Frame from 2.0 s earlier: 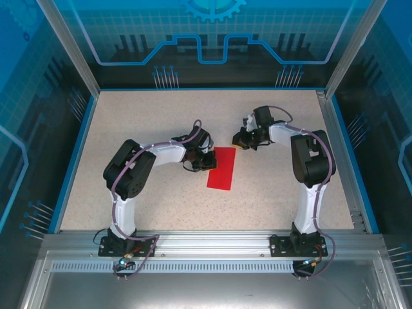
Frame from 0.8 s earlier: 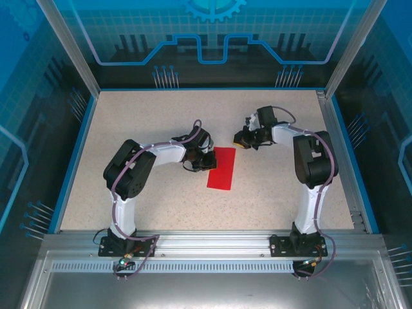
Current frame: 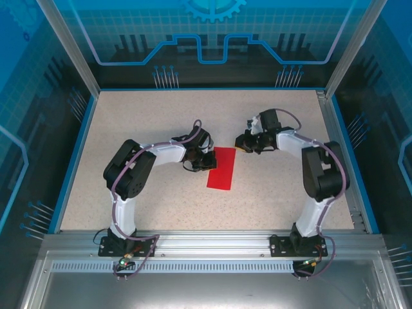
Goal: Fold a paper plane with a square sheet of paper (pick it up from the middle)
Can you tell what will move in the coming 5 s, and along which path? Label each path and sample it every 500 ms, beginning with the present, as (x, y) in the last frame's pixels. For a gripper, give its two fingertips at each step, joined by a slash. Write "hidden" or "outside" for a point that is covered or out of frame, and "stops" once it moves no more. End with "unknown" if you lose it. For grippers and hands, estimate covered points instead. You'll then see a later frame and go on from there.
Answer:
robot's left gripper: (214, 168)/(214, 168) (214, 168)/(214, 168) (214, 168)/(214, 168) (210, 171)/(212, 170) (201, 166)/(206, 163) (203, 167)/(208, 163) (203, 169)/(209, 165) (203, 169)/(209, 165) (205, 171)/(212, 167) stops
robot's right gripper: (234, 146)/(235, 147) (224, 183)/(225, 183) (227, 188)/(228, 189) (234, 169)/(239, 170) (226, 167)/(233, 169) (226, 170)/(232, 172) (225, 169)/(231, 172) (223, 167)/(229, 169) (225, 169)/(231, 171) (227, 170)/(233, 172) (224, 169)/(230, 171)

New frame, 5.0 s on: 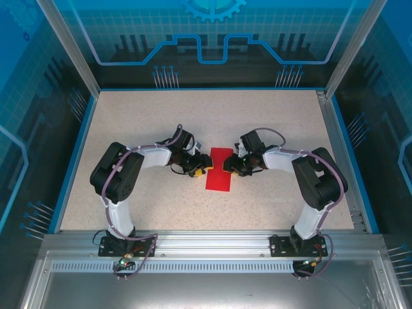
robot's left gripper: (205, 173)/(212, 168) (205, 173)/(213, 169) (203, 179)/(211, 174) (206, 180)/(213, 175) (204, 181)/(213, 175) (205, 180)/(212, 175) (208, 176)/(215, 171) (210, 171)/(215, 167) (212, 169)/(213, 168) stops
robot's right gripper: (224, 169)/(230, 172) (225, 170)/(230, 172) (225, 170)/(230, 172) (225, 170)/(230, 172) (225, 170)/(230, 172) (225, 170)/(230, 172) (225, 170)/(230, 172) (224, 170)/(230, 172) (222, 168)/(232, 168) (205, 184)/(217, 176) (210, 184)/(217, 179)

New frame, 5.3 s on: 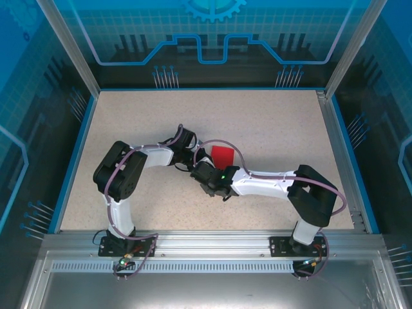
robot's left gripper: (213, 167)/(214, 167) (207, 170)/(214, 164) (200, 169)/(207, 165) (213, 181)/(215, 180) (210, 184)/(211, 183) (206, 182)/(207, 182) stops
robot's right gripper: (212, 182)/(216, 179) (217, 179)/(218, 178) (227, 174)/(229, 174) (229, 172)/(230, 172) (227, 174)/(229, 174) (222, 171)/(224, 171) (221, 174)/(223, 173) (223, 174)/(225, 174) stops

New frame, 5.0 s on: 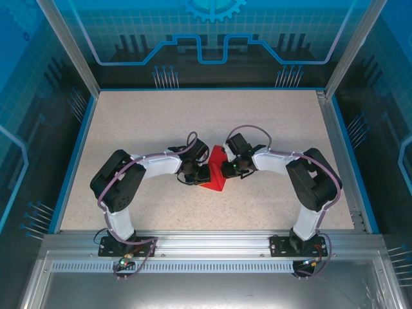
robot's left gripper: (206, 182)/(207, 182) (206, 182)/(207, 181) (205, 176)/(207, 176) (212, 169)/(213, 168) (215, 168)/(217, 167) (216, 171)/(217, 170) stops
robot's right gripper: (224, 173)/(227, 173) (223, 173)/(226, 172) (224, 173)/(226, 172) (224, 173)/(226, 172) (224, 173)/(226, 172) (224, 173)/(226, 173) (222, 172)/(229, 171) (217, 175)/(219, 175) (213, 183)/(215, 183) (216, 184)/(219, 184) (218, 186)/(220, 186)

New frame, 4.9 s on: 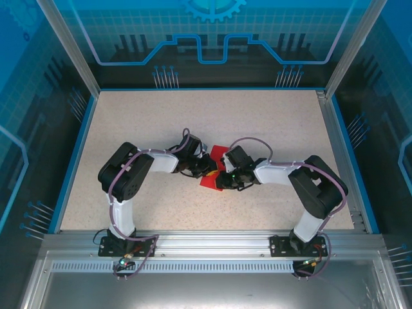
robot's right gripper: (218, 186)/(220, 186) (222, 188)/(224, 188) (214, 182)/(216, 182) (216, 181)/(218, 181) (218, 181)/(220, 181) (220, 179)/(221, 179) (217, 181)/(219, 181) (218, 183)/(219, 184) (220, 185)/(222, 185) (223, 187)/(225, 187) (226, 188)/(228, 188)

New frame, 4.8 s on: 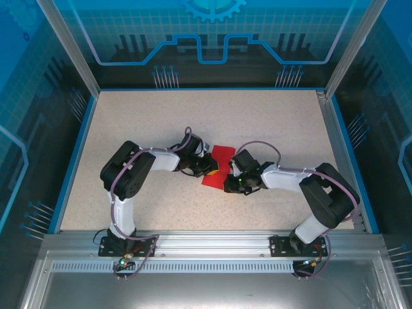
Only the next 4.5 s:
red paper sheet: (219, 167) (219, 167) (219, 167) (219, 167) (219, 167) (218, 167) (217, 167) (216, 165) stops
robot's left gripper: (217, 171)/(218, 170) (217, 171)/(218, 170) (217, 171)/(218, 170) (217, 171)/(218, 170) (217, 170)/(218, 170) (214, 169)/(217, 167) (217, 169)/(220, 167) (212, 167)/(214, 166) (205, 162)/(207, 160) (199, 158)/(201, 156)
robot's right gripper: (226, 189)/(228, 189) (216, 181)/(217, 181) (220, 187)/(222, 187) (227, 189)/(229, 190) (216, 179)/(218, 180) (218, 182)/(220, 182) (219, 182)/(220, 182) (219, 181)/(220, 181) (218, 180)/(219, 180) (220, 182)/(221, 182)

